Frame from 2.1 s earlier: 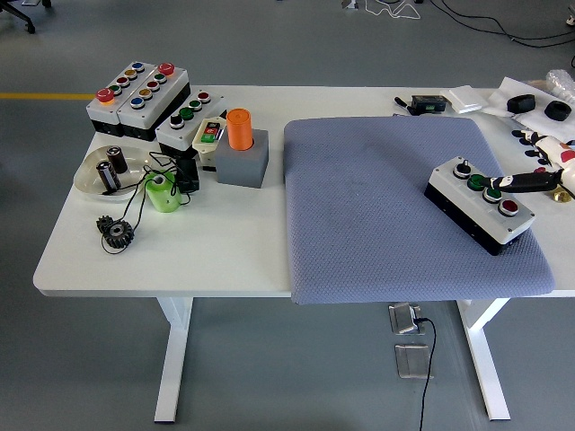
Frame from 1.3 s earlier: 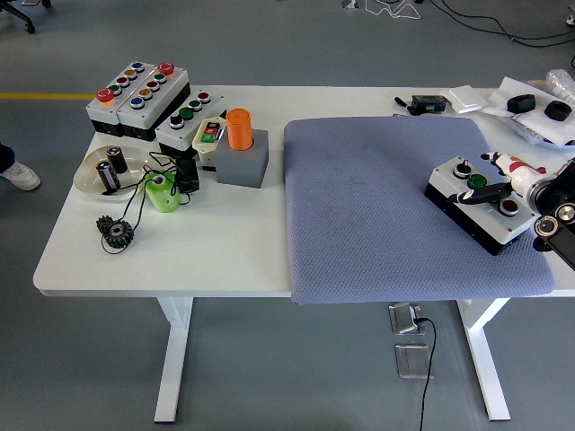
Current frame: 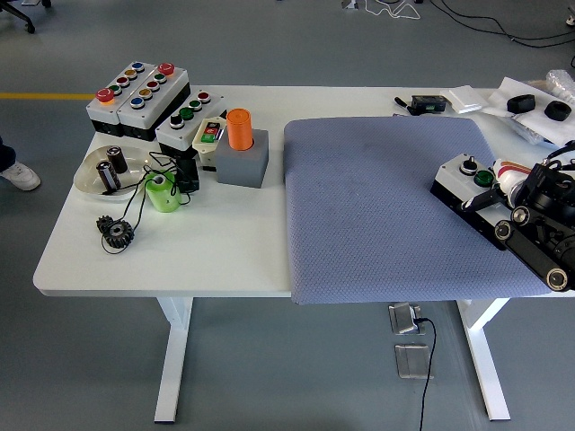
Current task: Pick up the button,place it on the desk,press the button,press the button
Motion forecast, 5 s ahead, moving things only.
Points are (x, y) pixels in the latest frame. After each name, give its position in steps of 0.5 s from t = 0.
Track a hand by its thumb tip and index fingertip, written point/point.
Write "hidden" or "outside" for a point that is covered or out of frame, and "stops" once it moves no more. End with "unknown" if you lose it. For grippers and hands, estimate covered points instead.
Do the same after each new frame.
white and black four-button control box: (485, 200) (464, 179) (419, 196) (405, 216) (407, 216) stops
five-fingered robot hand: (463, 207)/(491, 168) (440, 189)/(470, 145) (401, 213)/(409, 161) (392, 237)/(384, 184) (394, 238)/(384, 186) (397, 243)/(383, 190) (398, 245)/(378, 191) (399, 239)/(377, 176) (411, 206)/(404, 141) (432, 174)/(436, 123) (443, 179)/(444, 154)

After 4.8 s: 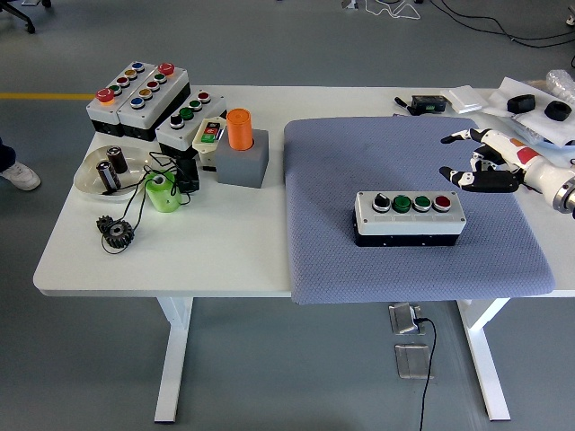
five-fingered robot hand: (440, 171)/(442, 141) (448, 192)/(447, 172) (443, 207)/(441, 194) (443, 215)/(441, 201) (441, 217)/(440, 201) (430, 198)/(428, 184) (422, 207)/(419, 193) (420, 212)/(418, 199) (418, 213)/(417, 201) (438, 184)/(437, 172) (456, 153)/(468, 119)

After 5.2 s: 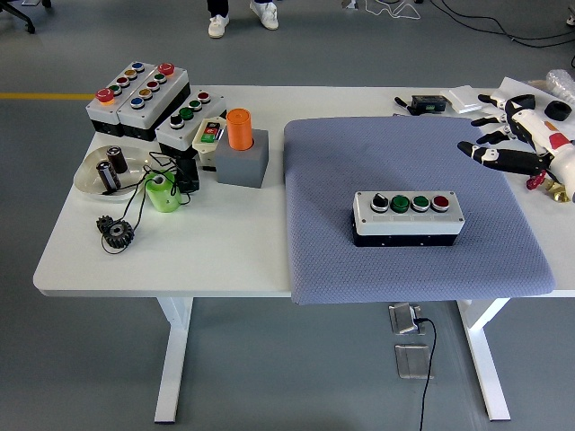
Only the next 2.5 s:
five-fingered robot hand: (459, 145)/(479, 97) (548, 110)/(537, 73) (557, 101)/(570, 87) (564, 98)/(573, 84) (569, 94)/(573, 82) (565, 89)/(573, 75)

